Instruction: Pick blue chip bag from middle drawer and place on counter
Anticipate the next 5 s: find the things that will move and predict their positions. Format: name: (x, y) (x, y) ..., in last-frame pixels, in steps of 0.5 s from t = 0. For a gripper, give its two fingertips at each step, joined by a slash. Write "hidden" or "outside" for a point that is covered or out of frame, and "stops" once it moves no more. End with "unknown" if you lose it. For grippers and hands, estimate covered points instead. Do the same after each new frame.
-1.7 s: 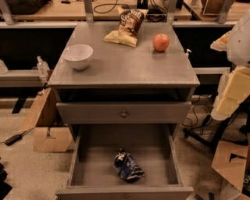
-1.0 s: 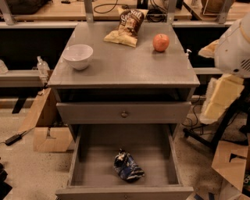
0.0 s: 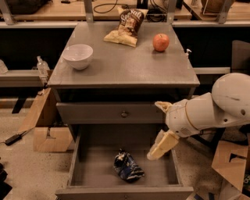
robot gripper: (149, 158)/(155, 103) (146, 159)/(153, 105) (143, 159)/(151, 106) (141, 166)/(150, 121) (140, 168)/(152, 130) (140, 168)/(153, 133) (134, 170)/(148, 137) (128, 171)/(142, 142) (125, 170)/(136, 149) (124, 168)/(129, 157) (124, 166)/(127, 160)

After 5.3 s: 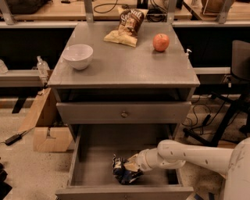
blue chip bag: (127, 171) (126, 171) (126, 169) (128, 164) (133, 154) (139, 140) (145, 118) (149, 107) (150, 96) (152, 77) (152, 49)
robot gripper: (124, 165)/(127, 161) (123, 165)/(126, 161) (123, 164)/(126, 159) (126, 159)/(128, 154) (131, 148)/(133, 143) (136, 134)/(138, 128) (141, 111)/(143, 105) (145, 99)/(148, 93) (147, 88)/(149, 82) (148, 68)/(150, 63) (147, 40)/(150, 36)

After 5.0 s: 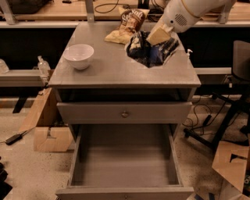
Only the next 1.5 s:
blue chip bag: (152, 49) (150, 40) (150, 37) (145, 64)
robot gripper: (147, 40)/(150, 36) (145, 30)/(147, 26) (144, 27)/(146, 23) (141, 37)/(147, 18)

